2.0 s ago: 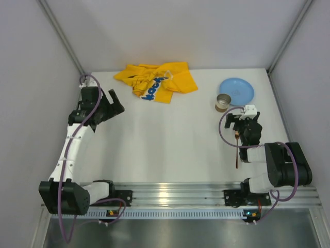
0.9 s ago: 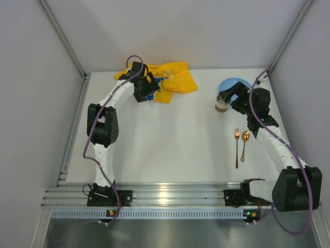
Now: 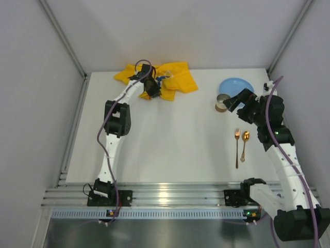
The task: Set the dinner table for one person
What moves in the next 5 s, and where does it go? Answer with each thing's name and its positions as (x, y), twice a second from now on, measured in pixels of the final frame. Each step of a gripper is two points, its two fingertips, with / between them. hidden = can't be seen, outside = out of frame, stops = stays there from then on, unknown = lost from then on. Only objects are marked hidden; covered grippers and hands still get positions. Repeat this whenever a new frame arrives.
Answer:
yellow Pikachu placemat: (157, 80) (160, 84) (168, 122) (169, 126) (169, 126) (167, 139) stops
metal cup: (223, 102) (223, 102) (223, 102) (223, 102) (223, 102) (223, 102) (223, 102) (223, 102) (223, 101) (222, 98) (221, 95)
robot's left gripper: (160, 95)/(160, 94) (159, 99)/(159, 99) (167, 123)/(185, 122) (125, 112)/(141, 107) (129, 120)/(144, 116) (119, 147)/(135, 141) (129, 155)/(146, 150) (131, 144)/(148, 138) (125, 144)/(143, 139) (123, 145)/(141, 140) (121, 143)/(139, 138)
robot's right gripper: (225, 101)/(238, 109) (218, 103)/(232, 111) (216, 105)/(230, 114) (209, 118)/(222, 127) (200, 121)/(215, 130) (203, 120)/(219, 128) (208, 97)/(225, 103) (225, 103)/(241, 110) (225, 103)/(233, 107) (225, 101)/(233, 106) (225, 97)/(233, 102)

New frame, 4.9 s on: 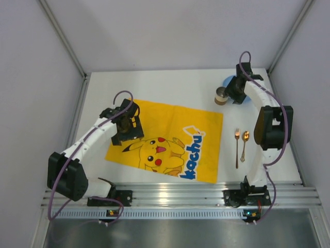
yellow Pikachu placemat: (167, 140) (167, 140) (167, 140) (167, 140) (167, 140) (167, 140) (167, 140) (167, 140) (168, 138) (171, 134) (172, 134)
metal cup: (221, 96) (222, 93) (223, 93) (215, 89) (207, 104) (203, 122) (203, 122) (203, 122) (202, 118) (203, 112) (204, 111)
robot's left gripper: (122, 144)/(139, 139) (120, 142)/(138, 137) (121, 141)/(139, 136) (121, 140)/(139, 135) (122, 140)/(140, 135) (121, 140)/(138, 136) (122, 144)/(139, 139) (121, 143)/(138, 138) (115, 143)/(133, 137) stops
robot's right gripper: (225, 98)/(233, 103) (227, 91)/(235, 98) (228, 94)/(231, 96) (225, 90)/(226, 90) (209, 110)/(209, 110) (206, 123)/(218, 126) (219, 123)/(234, 130) (218, 131)/(227, 136) (218, 123)/(218, 123) (217, 104)/(229, 110) (252, 97)/(262, 108)

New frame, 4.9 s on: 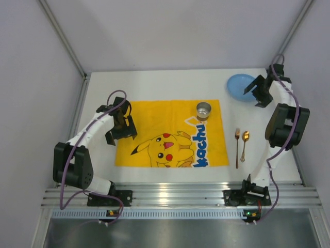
blue plate: (244, 87) (243, 86) (241, 85) (225, 75) (182, 89) (165, 125) (165, 133) stops
robot's left gripper: (115, 144)/(132, 139) (115, 144)/(132, 138) (114, 144)/(132, 139) (114, 142)/(132, 138) (110, 134)/(128, 128) (109, 141)/(127, 135) (109, 141)/(128, 136) (114, 144)/(132, 138) (122, 145)/(139, 140) stops
robot's right gripper: (244, 95)/(255, 105) (253, 96)/(260, 107) (248, 97)/(249, 98) (242, 93)/(242, 93) (192, 93)/(193, 93) (180, 137)/(180, 137) (179, 135)/(190, 138) (198, 135)/(213, 140) (238, 157)/(247, 164) (236, 142)/(243, 147) (235, 144)/(238, 146)

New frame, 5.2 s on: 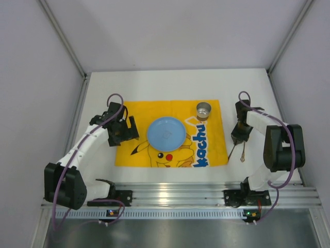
copper fork: (236, 143) (226, 132) (195, 111) (144, 122) (134, 132) (135, 136) stops
gold spoon: (244, 146) (244, 146) (244, 146) hidden (244, 146) (244, 146) (244, 146) (245, 146) (246, 148) (246, 142) (206, 134)
robot's left gripper: (121, 144)/(137, 138) (120, 140)/(137, 134) (114, 135)/(132, 129) (96, 142)/(115, 132) (92, 150)/(112, 140) (95, 148)/(114, 139) (108, 143)/(126, 136) (110, 140)/(128, 133) stops
robot's right gripper: (236, 144)/(237, 144) (238, 132)/(238, 132) (195, 103)/(196, 103) (137, 122)/(137, 123) (133, 130)/(135, 131) (137, 120)/(146, 122) (243, 123)/(254, 131) (243, 147)/(250, 153) (245, 145)/(248, 148) (252, 137)/(252, 137) (206, 130)/(206, 130)

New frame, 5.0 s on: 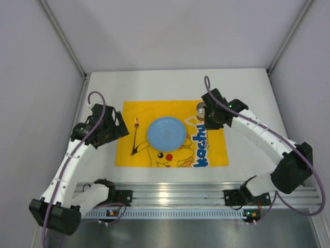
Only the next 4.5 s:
gold spoon: (207, 134) (196, 142) (192, 141) stops
robot's left gripper: (108, 140)/(126, 132) (106, 136)/(125, 128) (103, 137)/(122, 130) (96, 123)/(116, 118) (103, 140)/(120, 137) (108, 125)/(124, 123) (108, 123)/(124, 121) stops
robot's right gripper: (209, 127)/(209, 127) (195, 140)/(195, 140) (187, 136)/(199, 136) (183, 124)/(200, 123) (198, 132)/(216, 129) (205, 131)/(224, 129) (223, 135)/(243, 133) (232, 120)/(250, 121) (228, 117)/(246, 116) (229, 115)/(247, 115)

